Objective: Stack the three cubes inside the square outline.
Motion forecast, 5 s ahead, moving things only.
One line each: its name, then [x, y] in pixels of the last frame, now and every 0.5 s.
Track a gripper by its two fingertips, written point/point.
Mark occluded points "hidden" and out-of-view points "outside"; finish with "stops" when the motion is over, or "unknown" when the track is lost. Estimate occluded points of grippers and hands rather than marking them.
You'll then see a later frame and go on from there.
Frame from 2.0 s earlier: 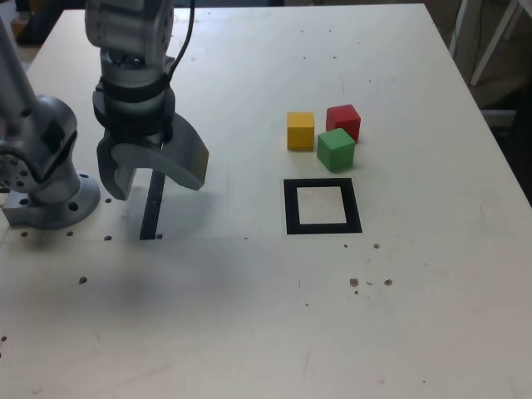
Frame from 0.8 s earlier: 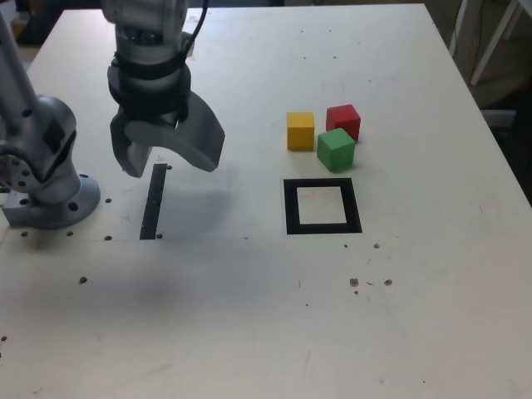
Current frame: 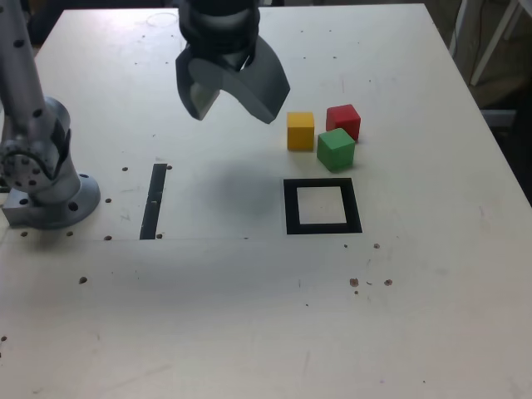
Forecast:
red cube: [343, 124] [343, 124] [343, 124] [343, 124] [343, 124] [343, 124] [340, 122] [336, 118] [332, 114] [325, 104] [307, 113]
gripper: [276, 136]/[210, 110] [313, 110]/[252, 82] [347, 101]/[292, 72] [359, 113]/[310, 79] [366, 127]/[319, 90] [365, 147]/[321, 109] [353, 141]/[323, 116] [345, 135]/[326, 119] [346, 128]/[327, 112] [346, 113]/[325, 98] [326, 113]/[302, 98]

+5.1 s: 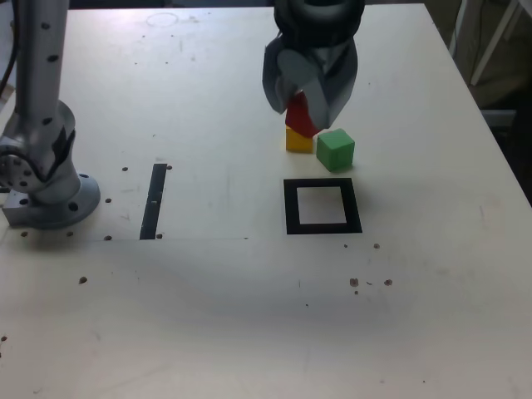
red cube: [303, 116] [312, 155] [314, 180] [316, 189] [323, 195] [327, 197] stops
yellow cube: [299, 133] [299, 133] [299, 133] [299, 133] [299, 133] [299, 133] [299, 133] [299, 133] [298, 133] [293, 133] [286, 132]
gripper: [326, 120]/[300, 106] [330, 157]/[299, 151] [330, 184]/[300, 180] [334, 194]/[305, 191] [375, 197]/[305, 189] [370, 195]/[300, 186] [349, 149]/[279, 137] [330, 117]/[268, 104] [325, 139]/[271, 124] [292, 136]/[274, 131] [287, 134]/[272, 129]

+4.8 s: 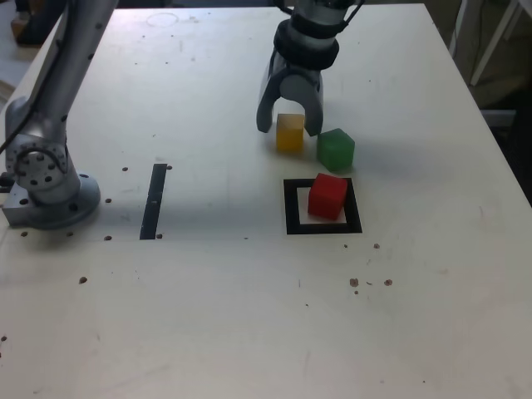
yellow cube: [290, 133] [280, 131] [284, 114] [307, 136] [317, 164] [325, 171] [332, 175] stops
gripper: [290, 135]/[273, 129] [285, 133]/[269, 128] [291, 115]/[273, 109] [314, 135]/[294, 128] [324, 164]/[305, 156] [331, 171]/[312, 163] [382, 184]/[315, 156] [377, 180]/[310, 152] [369, 154]/[305, 128] [372, 138]/[309, 130] [356, 152]/[301, 145]

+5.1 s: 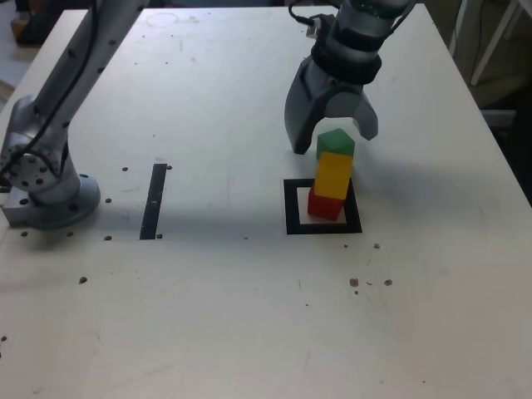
green cube: [336, 150] [334, 150] [327, 150] [322, 150] [329, 129] [341, 115] [339, 118] [331, 137] [331, 144] [332, 150] [332, 150]
gripper: [353, 152]/[300, 145] [344, 156]/[297, 148] [321, 152]/[304, 149] [322, 151]/[308, 149] [331, 131]/[315, 129] [347, 115]/[330, 112] [348, 119]/[330, 116] [339, 138]/[320, 133] [389, 151]/[313, 130] [387, 152]/[310, 131] [335, 107]/[254, 88]

